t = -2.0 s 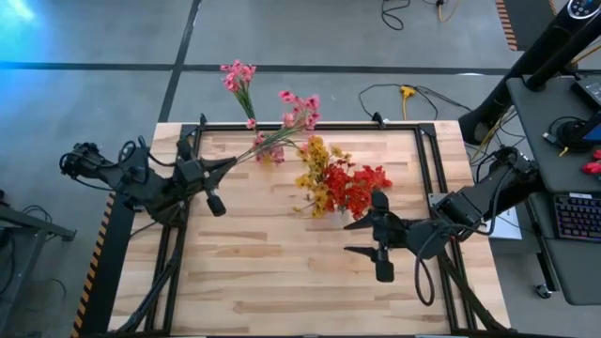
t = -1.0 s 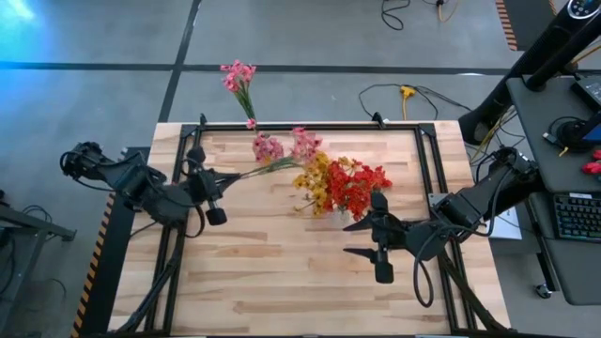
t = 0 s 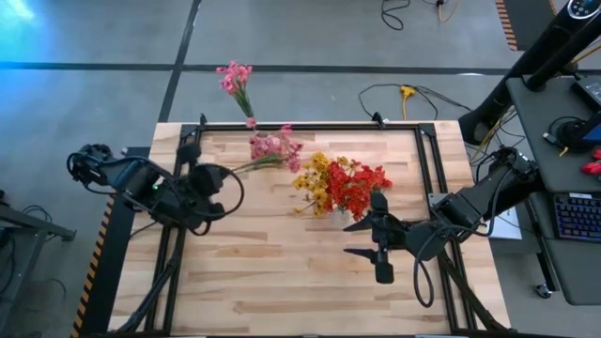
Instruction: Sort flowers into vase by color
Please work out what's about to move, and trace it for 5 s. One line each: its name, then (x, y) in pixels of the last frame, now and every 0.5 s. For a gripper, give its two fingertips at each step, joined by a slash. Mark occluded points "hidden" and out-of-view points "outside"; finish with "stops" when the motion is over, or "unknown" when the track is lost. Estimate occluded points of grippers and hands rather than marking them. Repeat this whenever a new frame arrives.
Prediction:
pink flower bunch: (276, 155) (273, 158) (273, 146) (280, 147) (298, 208) (320, 256) (363, 283) (354, 235) (303, 211) (297, 221) (301, 227)
robot's left gripper: (229, 171)/(229, 171) (228, 181)/(228, 181) (223, 176)/(223, 176) (227, 189)/(227, 189) (237, 239)/(237, 239) (241, 278)/(241, 278) (293, 282)/(293, 282) (284, 233)/(284, 233) (246, 216)/(246, 216) (239, 226)/(239, 226) (250, 235)/(250, 235)
robot's right gripper: (344, 249)/(343, 232) (345, 248)/(344, 231) (343, 250)/(343, 233) (331, 258)/(330, 241) (323, 270)/(322, 253) (368, 305)/(362, 286) (373, 304)/(366, 287) (390, 313)/(383, 296) (360, 269)/(361, 250) (299, 254)/(300, 236) (278, 249)/(282, 224)

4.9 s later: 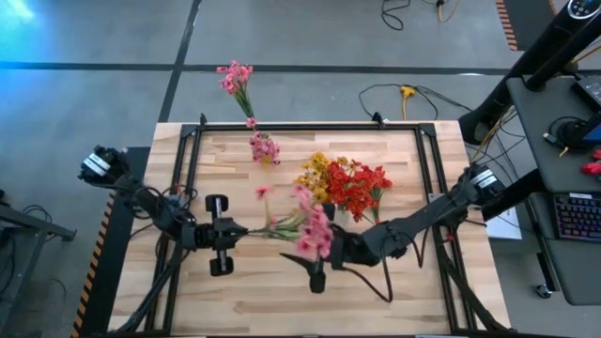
pink flower bunch: (298, 225) (315, 232) (311, 241) (313, 232) (309, 227) (299, 240) (291, 246) (291, 244) (259, 221) (212, 175) (196, 141)
robot's left gripper: (246, 232)/(246, 232) (266, 239)/(266, 239) (268, 235)/(268, 235) (270, 226)/(273, 238) (271, 229)/(274, 247) (282, 242)/(280, 261) (298, 251)/(297, 266) (297, 258)/(297, 258) (281, 246)/(281, 246) (247, 196)/(247, 196) (235, 163)/(235, 163)
robot's right gripper: (280, 250)/(284, 227) (271, 254)/(272, 232) (271, 242)/(271, 241) (277, 238)/(277, 238) (295, 244)/(295, 244) (287, 255)/(287, 255) (280, 257)/(280, 257) (281, 260)/(281, 254) (306, 258)/(305, 239) (312, 259)/(310, 240) (311, 258)/(309, 239)

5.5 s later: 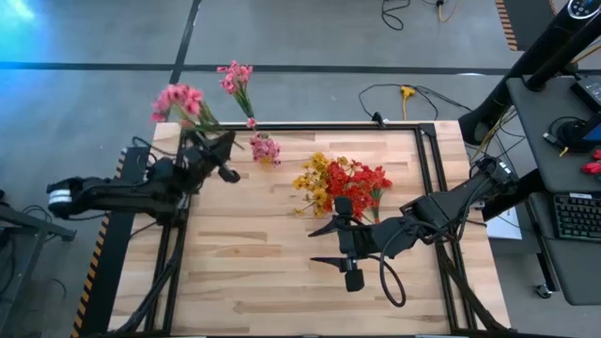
pink flower bunch: (188, 110) (206, 90) (220, 89) (228, 88) (235, 86) (237, 87) (237, 91) (231, 107) stops
robot's left gripper: (235, 132)/(235, 132) (243, 121)/(243, 121) (249, 120)/(249, 120) (257, 118)/(257, 118) (259, 118)/(259, 118) (261, 120)/(261, 120) (261, 120)/(261, 120) (260, 119)/(263, 123) (259, 124)/(263, 129) (256, 130)/(261, 137) (250, 134)/(256, 140)
robot's right gripper: (311, 257)/(309, 238) (310, 255)/(308, 235) (307, 246)/(306, 227) stops

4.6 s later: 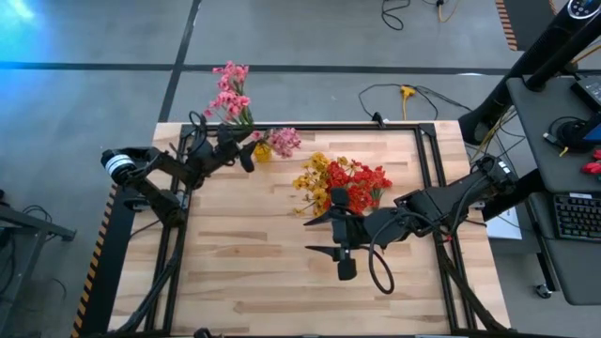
red flower bunch: (373, 186) (373, 186) (373, 186) (373, 186) (373, 186) (373, 186) (373, 186) (373, 186) (370, 185) (369, 180) (377, 161)
robot's left gripper: (255, 131)/(261, 138) (249, 134)/(255, 140) (252, 148)/(255, 155) (254, 157)/(255, 165) (257, 177)/(254, 185) (265, 167)/(262, 176) (269, 164)/(266, 173) stops
robot's right gripper: (306, 245)/(305, 226) (306, 245)/(305, 226) (322, 246)/(323, 229) (365, 283)/(370, 269) (384, 267)/(395, 258) (379, 238)/(390, 231) (375, 224)/(386, 218) (374, 220)/(385, 214) (371, 217)/(379, 214) (376, 212)/(377, 212) (379, 192)/(379, 192)

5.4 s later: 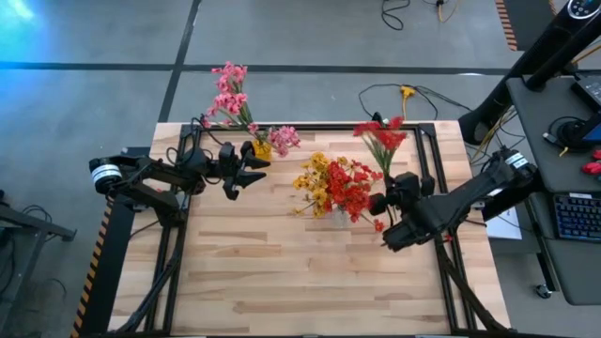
red flower bunch: (383, 146) (377, 118) (360, 111) (331, 195) (312, 243) (309, 237) (322, 237) (327, 248) (314, 266) (300, 297) (291, 297)
robot's left gripper: (269, 165)/(266, 174) (270, 165)/(266, 174) (270, 165)/(266, 174) (270, 165)/(266, 174) (270, 165)/(266, 174) (270, 166)/(266, 174) (267, 179)/(262, 188) (257, 225)/(248, 234) (290, 260)/(286, 273) (313, 274)/(309, 289) (312, 279)/(307, 292)
robot's right gripper: (386, 177)/(386, 177) (382, 156)/(382, 156) (368, 153)/(368, 153) (337, 217)/(337, 217) (327, 248)/(327, 248) (320, 240)/(320, 240) (343, 245)/(343, 245) (341, 255)/(341, 255) (322, 273)/(322, 273) (309, 291)/(309, 291) (301, 289)/(301, 289)

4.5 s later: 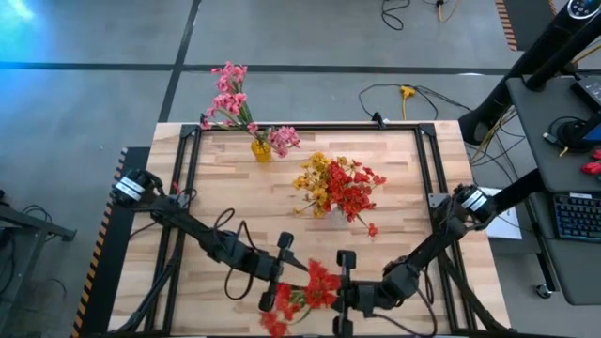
red flower bunch: (300, 297) (291, 297) (288, 295) (308, 280) (313, 280) (315, 284) (318, 286) (324, 269) (331, 241) (338, 212) (343, 206)
robot's left gripper: (313, 274)/(309, 289) (312, 279)/(307, 292) (311, 283)/(310, 288) (312, 277)/(312, 277) (310, 272)/(310, 272) (310, 280)/(310, 280) (310, 280)/(310, 280) (307, 268)/(305, 283) (285, 237)/(285, 253) (260, 208)/(263, 223) (262, 226)/(261, 239)
robot's right gripper: (309, 291)/(309, 291) (301, 289)/(301, 289) (298, 286)/(298, 286) (306, 284)/(310, 273) (310, 289)/(319, 272) (305, 286)/(312, 269) (301, 281)/(301, 279) (314, 268)/(314, 268) (333, 235)/(333, 235) (326, 217)/(326, 217) (338, 207)/(338, 207)

